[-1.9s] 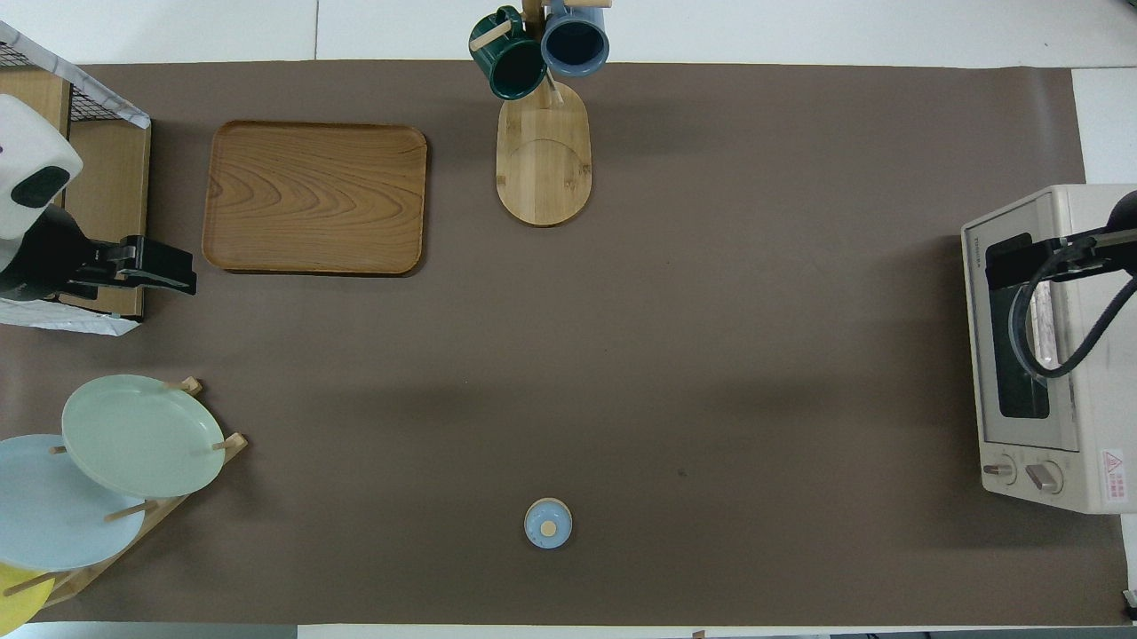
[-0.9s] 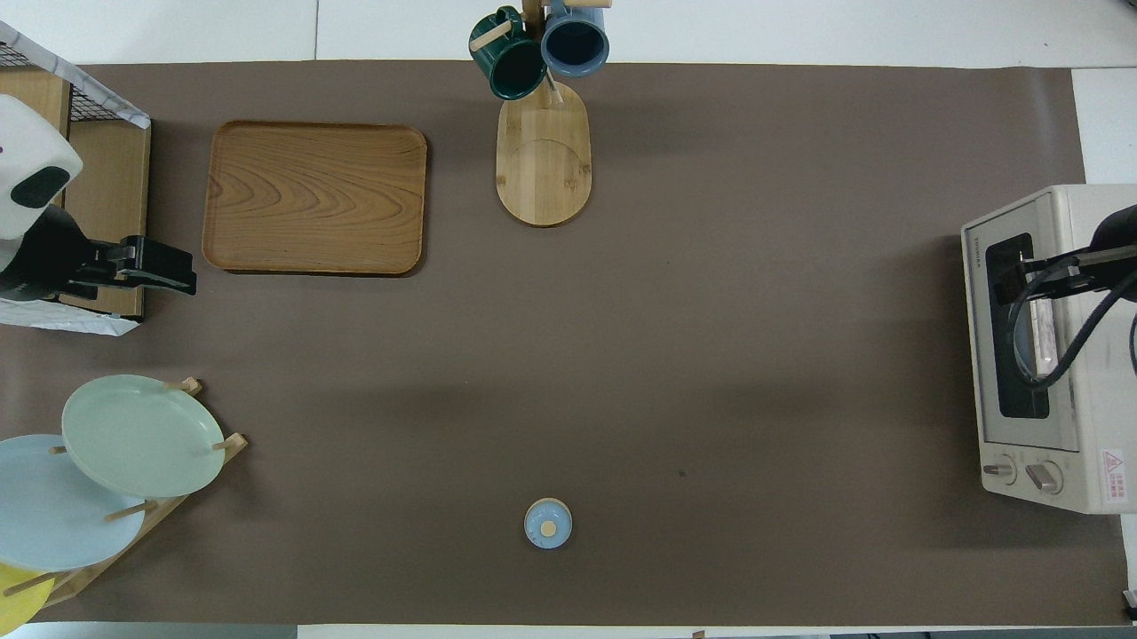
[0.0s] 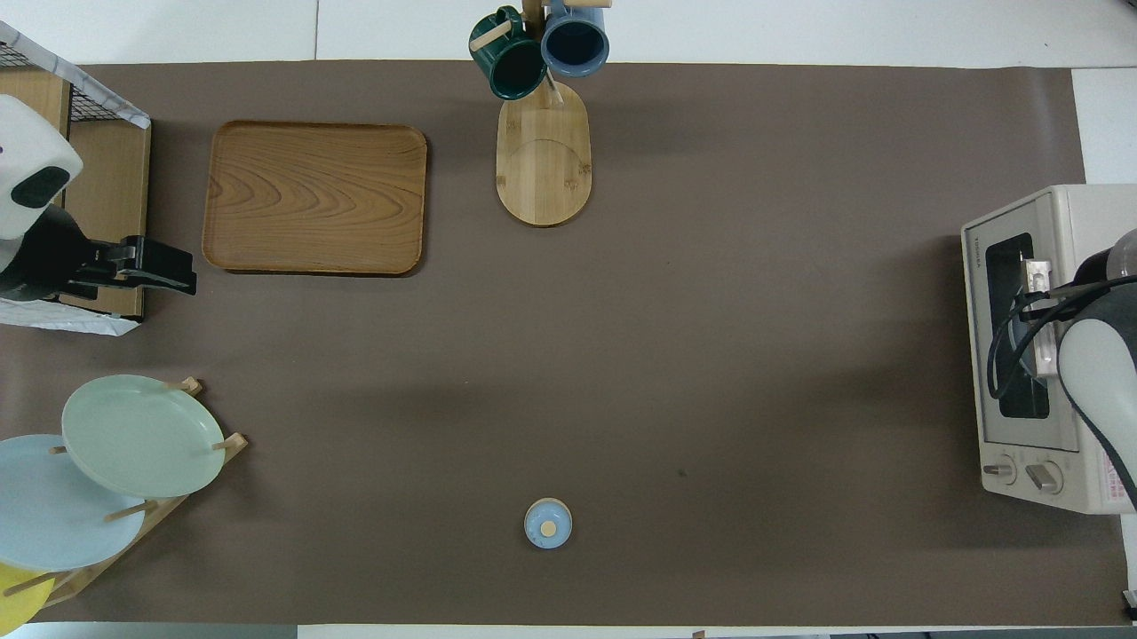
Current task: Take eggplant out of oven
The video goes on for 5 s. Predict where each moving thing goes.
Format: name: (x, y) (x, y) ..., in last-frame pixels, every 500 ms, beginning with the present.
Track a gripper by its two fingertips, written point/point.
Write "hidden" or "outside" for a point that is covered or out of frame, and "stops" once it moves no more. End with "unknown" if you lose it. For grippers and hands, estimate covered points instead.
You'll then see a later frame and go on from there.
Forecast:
toaster oven door: (1018, 325) (1007, 325) (974, 325) (938, 330) (922, 332) stops
robot's left gripper: (185, 281)/(91, 286) (185, 281)/(91, 286) (185, 281)/(91, 286) (182, 280)/(89, 285) (172, 272)/(78, 279) (173, 267)/(79, 274) (174, 267)/(80, 273) (176, 267)/(83, 274) (184, 269)/(92, 275) (193, 268)/(101, 274) (208, 280)/(120, 285)
robot's right gripper: (1036, 314)/(1035, 314) (1026, 316)/(1025, 316) (945, 319)/(944, 319) (879, 316)/(878, 316) (852, 320)/(851, 320) (852, 307)/(845, 308) (918, 315)/(884, 317) (942, 335)/(909, 337) (949, 340)/(945, 340) (893, 326)/(892, 326) (702, 324)/(701, 324)

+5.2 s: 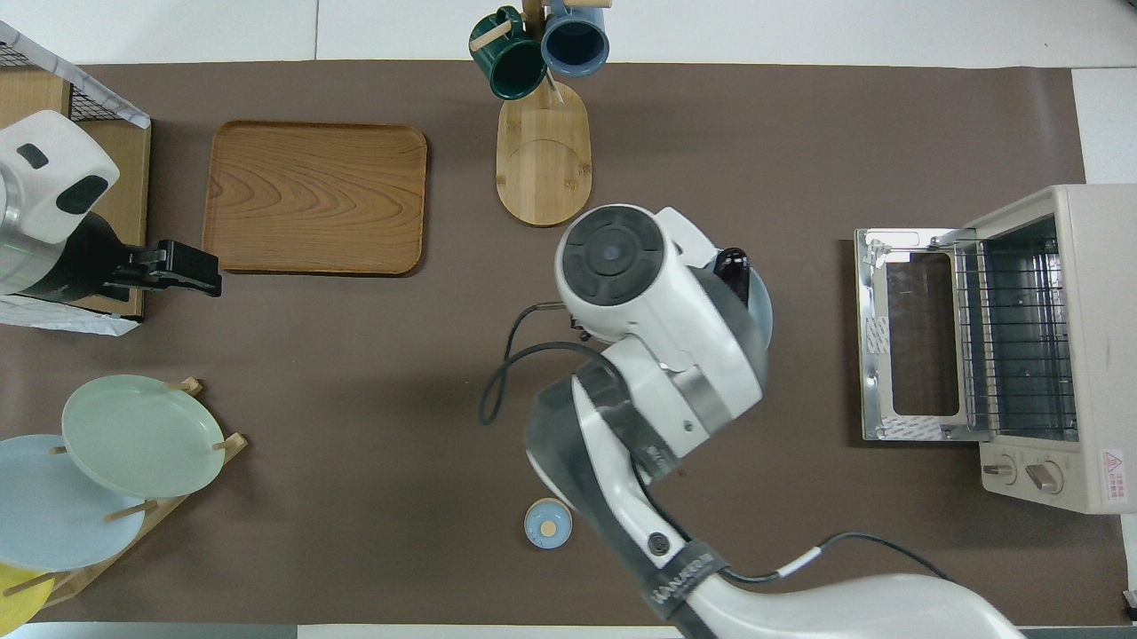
toaster oven door: (918, 334) (918, 334) (918, 334) (918, 334) (918, 334) (918, 334) (918, 334) hidden hidden (1018, 325) (1018, 325)
light blue plate: (704, 319) (595, 343) (565, 357) stops
dark purple eggplant: (734, 312) (626, 344) (578, 357) hidden (556, 357) (556, 357) (556, 357) (556, 357) (555, 357) (540, 348) (463, 302)
robot's left gripper: (211, 283)/(123, 289) (209, 283)/(121, 289) (216, 285)/(130, 291) (234, 280)/(150, 287) (408, 284)/(331, 288) (550, 303)/(483, 306) (592, 337)/(529, 334) (589, 343)/(527, 340) (593, 350)/(535, 346) (575, 349)/(552, 348) (479, 279)/(454, 281)
robot's right gripper: (636, 326)/(634, 326) (526, 341)/(525, 341) (506, 344)/(490, 342) (601, 308)/(589, 308) (766, 311)/(765, 311) (827, 327)/(826, 327) (851, 330)/(849, 330) (895, 322)/(894, 322) (1039, 317)/(1037, 317) (1071, 310)/(1051, 313) (1053, 300)/(1010, 303)

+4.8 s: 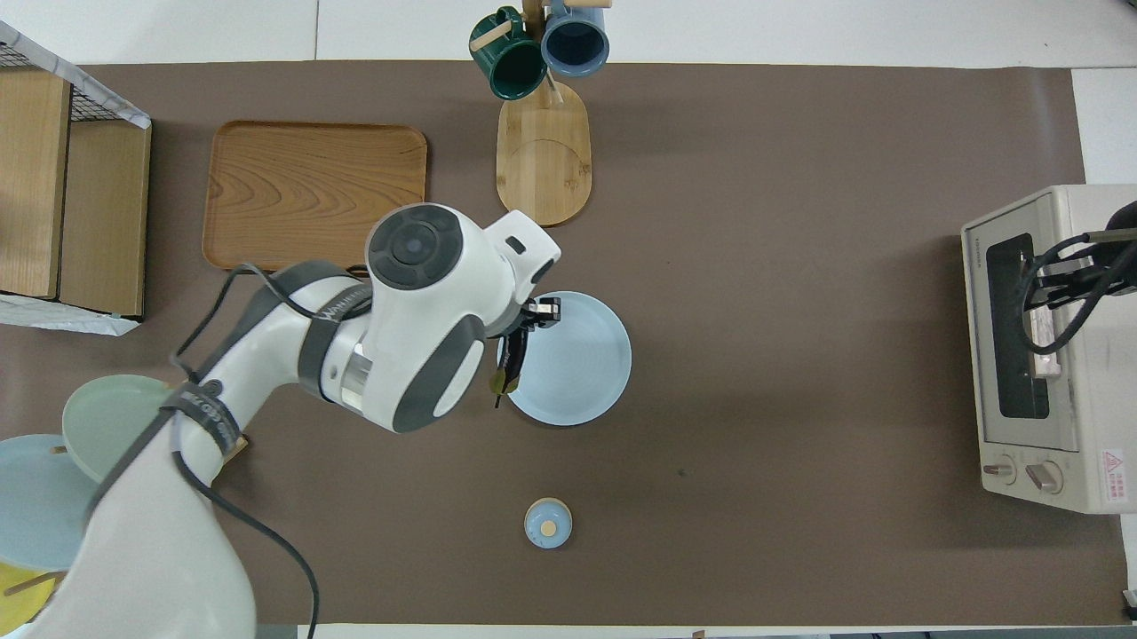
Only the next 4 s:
dark purple eggplant: (515, 334) (357, 236) (315, 196) stops
robot's left gripper: (529, 320)/(504, 320) (368, 227)/(344, 230) (330, 190)/(309, 192) (333, 190)/(311, 191) (332, 173)/(272, 177) (219, 195)/(136, 198) (187, 279)/(93, 286) (205, 309)/(114, 315) (206, 306)/(113, 312)
robot's right gripper: (1049, 298)/(1025, 300) (1073, 305)/(984, 313) (1095, 312)/(1002, 318) stops

